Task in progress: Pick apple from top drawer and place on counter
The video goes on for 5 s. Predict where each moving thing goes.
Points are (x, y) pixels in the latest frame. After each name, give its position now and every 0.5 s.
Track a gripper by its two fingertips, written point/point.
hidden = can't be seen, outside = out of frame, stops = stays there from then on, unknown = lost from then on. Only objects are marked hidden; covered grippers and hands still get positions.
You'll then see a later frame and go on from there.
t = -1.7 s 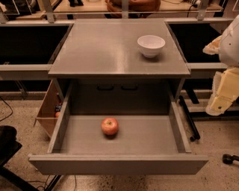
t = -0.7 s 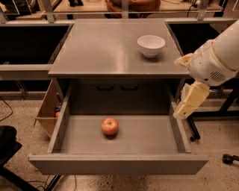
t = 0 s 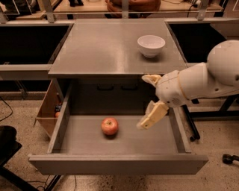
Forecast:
red apple: (110, 126) (110, 126) (110, 126) (110, 126) (110, 126) (110, 126) (110, 126) (107, 126) (104, 126) (104, 124) (103, 105)
robot gripper: (143, 78)/(139, 127) (136, 81)/(131, 129) (130, 85)/(124, 131) (121, 91)/(117, 134) (117, 95)/(114, 136) (117, 100)/(115, 139) (111, 108)/(111, 138) (102, 115)/(102, 136) (98, 118)/(97, 136) (97, 115)/(98, 134) (95, 96)/(96, 115)

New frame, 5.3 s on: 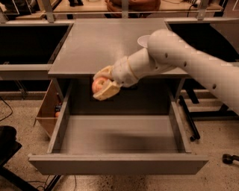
red apple: (102, 87) (97, 64) (93, 55) (89, 52) (84, 50) (83, 52) (83, 54) stops
robot gripper: (94, 78)/(95, 97) (91, 54)/(90, 72) (87, 45)/(85, 61) (83, 44)/(80, 57) (79, 43)/(75, 53) (78, 45)/(74, 55) (78, 47)/(73, 57) (78, 47)/(73, 57) (78, 47)/(73, 57) (80, 45)/(69, 59) (70, 32)/(57, 49)

